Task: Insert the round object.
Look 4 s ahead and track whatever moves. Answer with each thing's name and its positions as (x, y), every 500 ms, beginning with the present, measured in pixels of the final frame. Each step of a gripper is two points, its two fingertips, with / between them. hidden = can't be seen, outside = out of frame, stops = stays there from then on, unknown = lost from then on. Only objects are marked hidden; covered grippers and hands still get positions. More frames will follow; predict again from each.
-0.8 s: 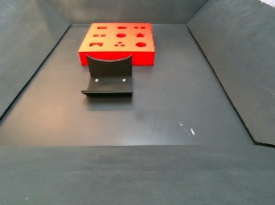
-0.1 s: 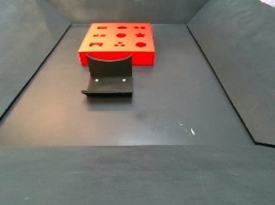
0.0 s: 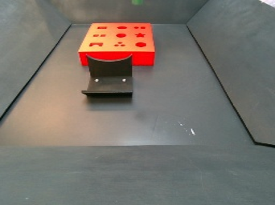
green cylinder peg: (137, 2) (125, 3) (119, 6) (117, 10) (116, 13) (119, 16) (120, 23) (120, 30) (120, 34)
robot gripper: outside outside outside outside (110, 8)/(123, 10) (113, 11)/(125, 13) (114, 18)/(126, 21) (114, 26)/(126, 28) (114, 30)/(125, 33)

